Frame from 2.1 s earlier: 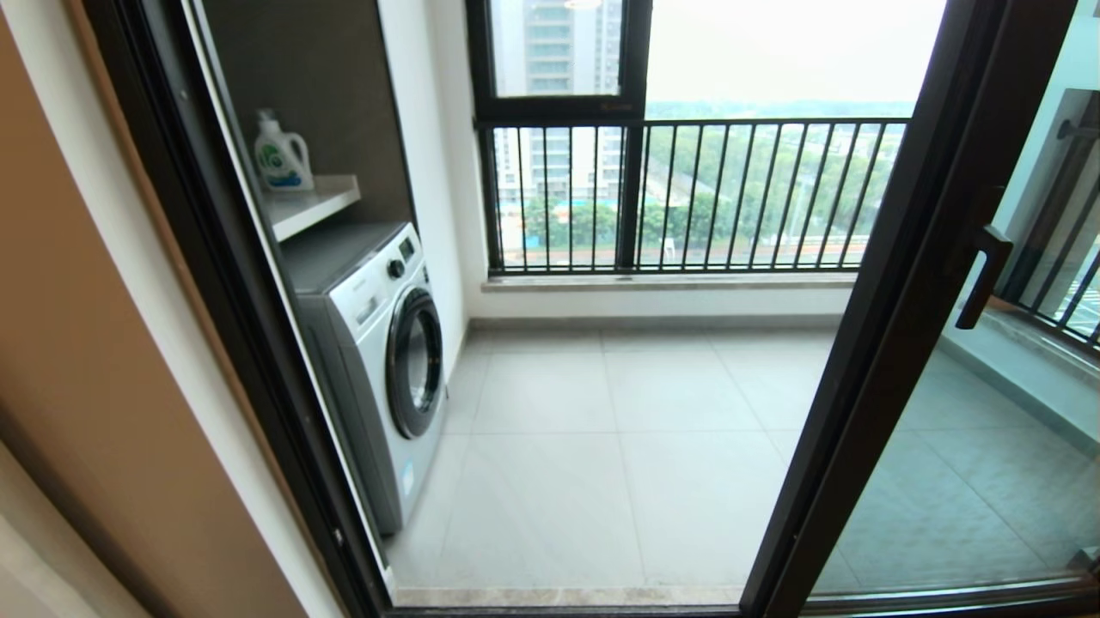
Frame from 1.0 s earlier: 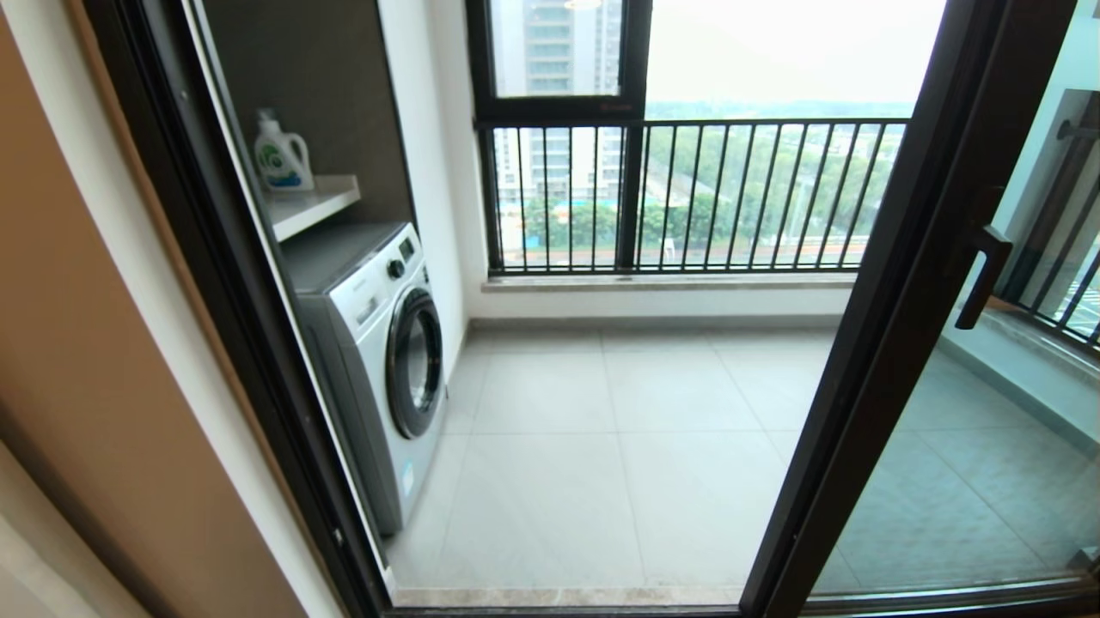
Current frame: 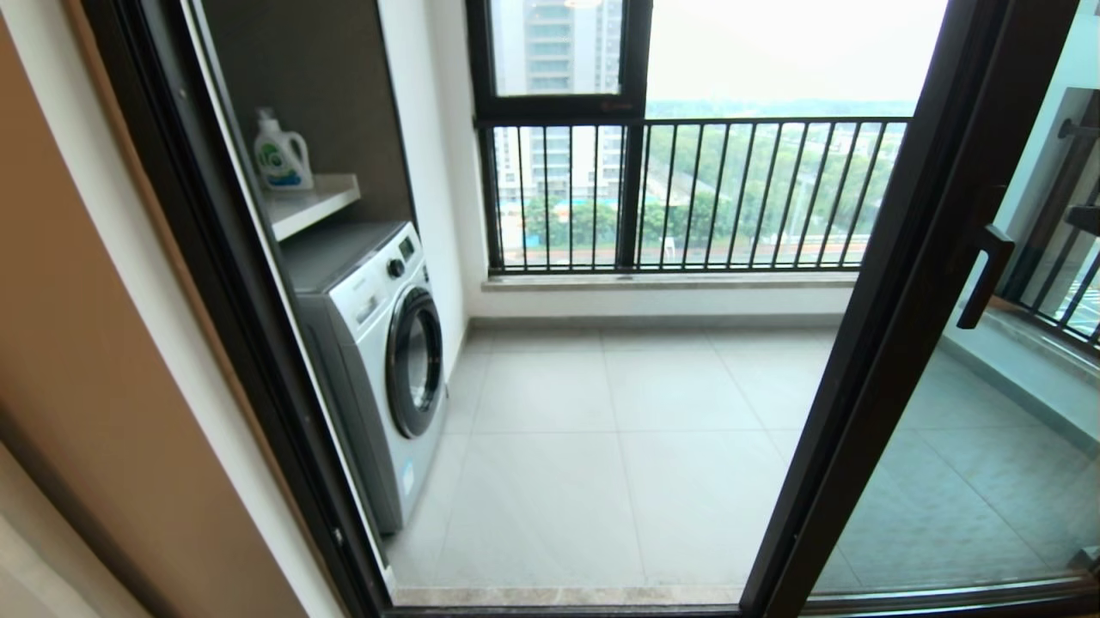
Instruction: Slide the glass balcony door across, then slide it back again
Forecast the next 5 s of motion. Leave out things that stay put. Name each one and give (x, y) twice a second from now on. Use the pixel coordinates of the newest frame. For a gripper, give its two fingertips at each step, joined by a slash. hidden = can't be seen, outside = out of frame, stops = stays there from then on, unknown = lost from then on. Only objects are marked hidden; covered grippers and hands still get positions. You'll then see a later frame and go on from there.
black robot gripper: outside outside outside outside outside (1059, 250)/(1063, 245) (1043, 240)/(1047, 235) (1008, 250)/(1011, 245) (999, 249)/(1003, 244) (988, 254)/(991, 249) (973, 263)/(976, 258)

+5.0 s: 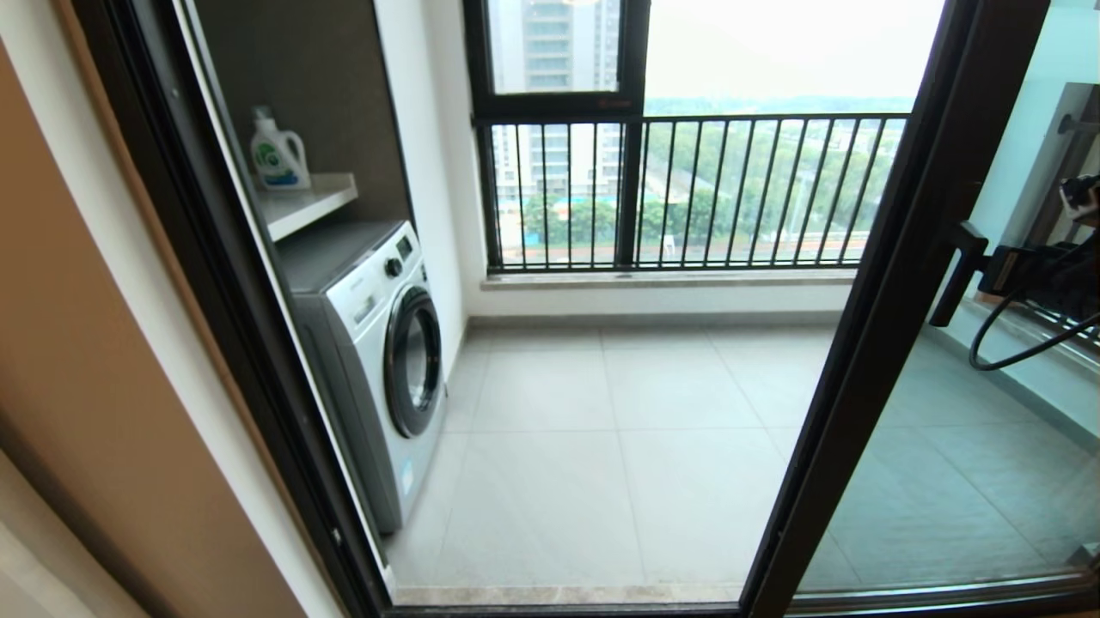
black-framed sliding glass door: (968, 333) (957, 331) (945, 330) (936, 328) (927, 327) (916, 326) (899, 323) (887, 320) stops
black robot gripper: (973, 263)/(976, 258) (943, 268)/(947, 263) (913, 271)/(916, 266) (887, 273)/(890, 268) (861, 275)/(865, 270) (833, 278)/(836, 273) (794, 285)/(798, 280) (779, 285)/(783, 279) (788, 281)/(792, 274) (780, 280)/(784, 273) (760, 280)/(764, 273)

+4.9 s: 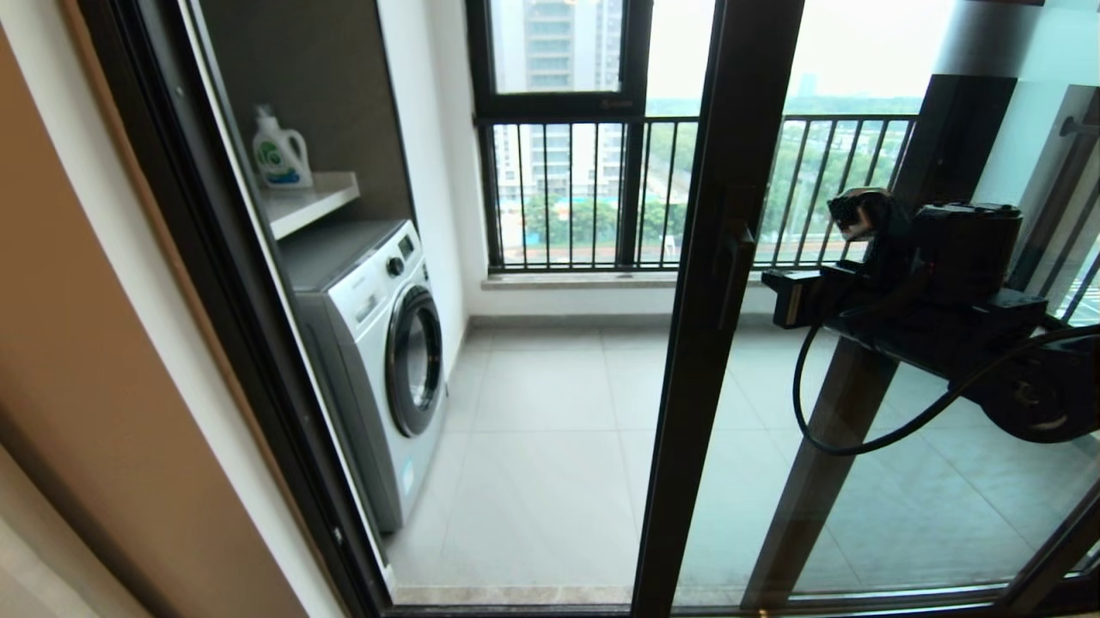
black-framed sliding glass door: (883, 319) (883, 319) (883, 319) (883, 319) (883, 319) (883, 319) (883, 319) (883, 319) (882, 319) (876, 317) (861, 315)
black robot gripper: (761, 280)/(765, 273) (752, 281)/(755, 275) (743, 287)/(746, 280) (734, 292)/(737, 286) (718, 296)/(721, 289) (728, 269)/(732, 262) (791, 222)/(794, 215) (768, 239)/(772, 233) (745, 256)/(749, 251) (724, 268)/(728, 263) (684, 279)/(688, 273)

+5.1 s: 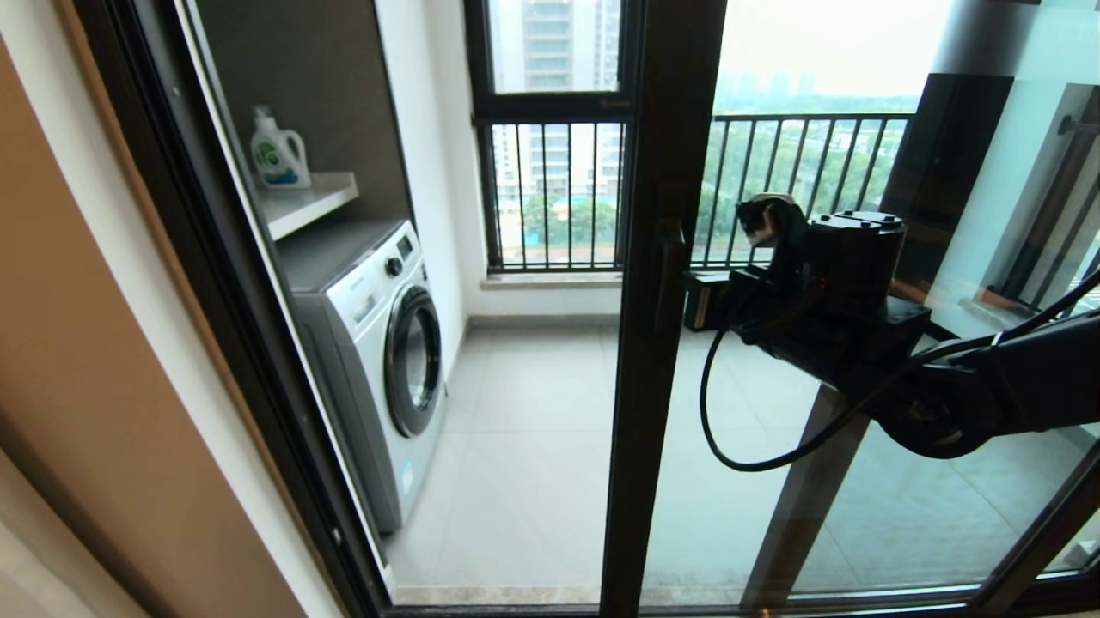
black-framed sliding glass door: (859, 314) (845, 311) stops
black robot gripper: (679, 280)/(682, 275) (647, 285)/(650, 280) (681, 260)/(685, 253) (677, 268)/(681, 262) (647, 285)/(651, 279) (637, 287)/(640, 282) (672, 259)/(675, 253) (663, 268)/(666, 263) (636, 285)/(639, 280) (654, 279)/(658, 274) (697, 263)/(701, 256)

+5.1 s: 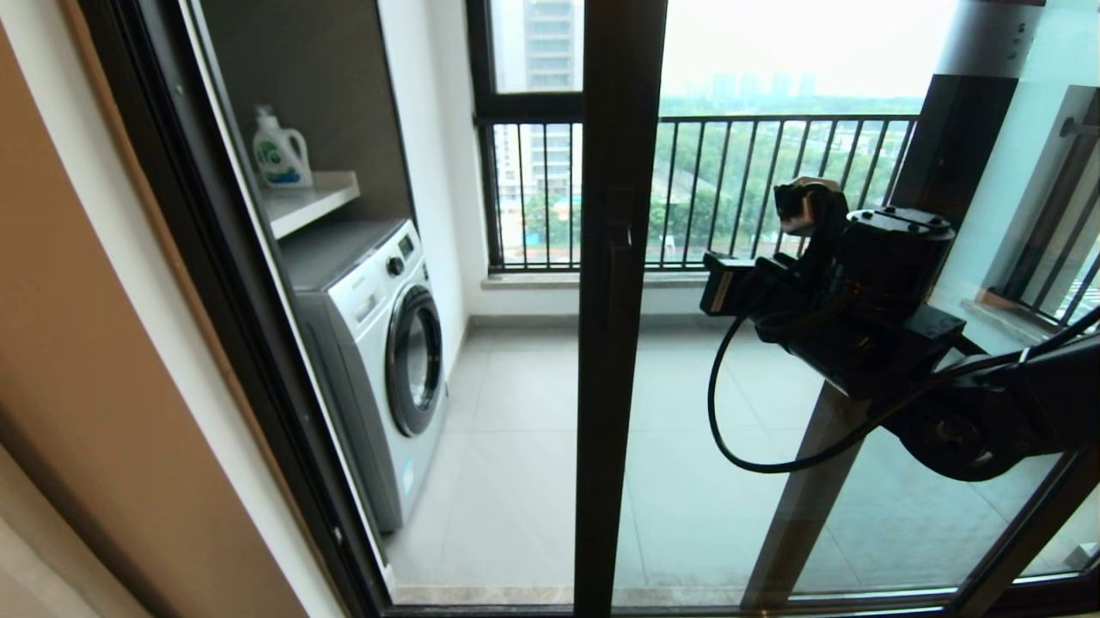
black-framed sliding glass door: (837, 309) (837, 309) (837, 309) (837, 309) (837, 309) (836, 309) (833, 308) (827, 305) (818, 302) (811, 299) (802, 296)
black robot gripper: (703, 261)/(706, 254) (680, 250)/(684, 243) (673, 251)/(676, 245) (657, 259)/(660, 253) (643, 263)/(647, 258) (633, 264)/(636, 259) (628, 263)/(631, 258) (619, 265)/(622, 259) (604, 267)/(607, 262) (591, 269)/(595, 264) (575, 271)/(578, 266)

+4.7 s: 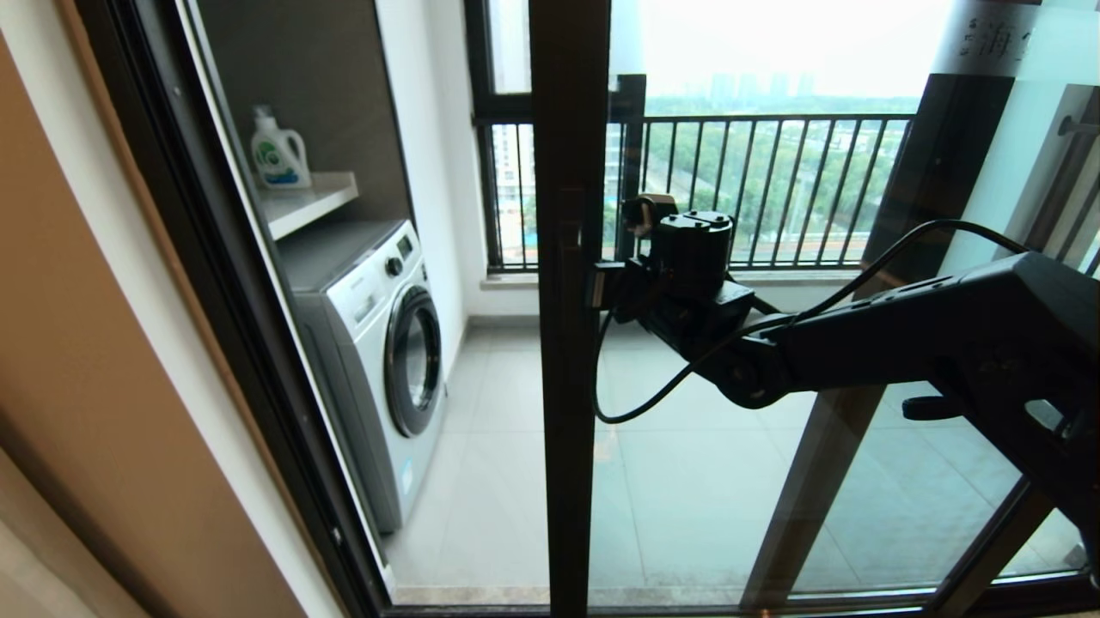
black robot gripper: (586, 270)/(589, 264) (571, 274)/(574, 269) (602, 286)/(605, 281) (674, 290)/(677, 283) outside outside outside outside outside outside outside

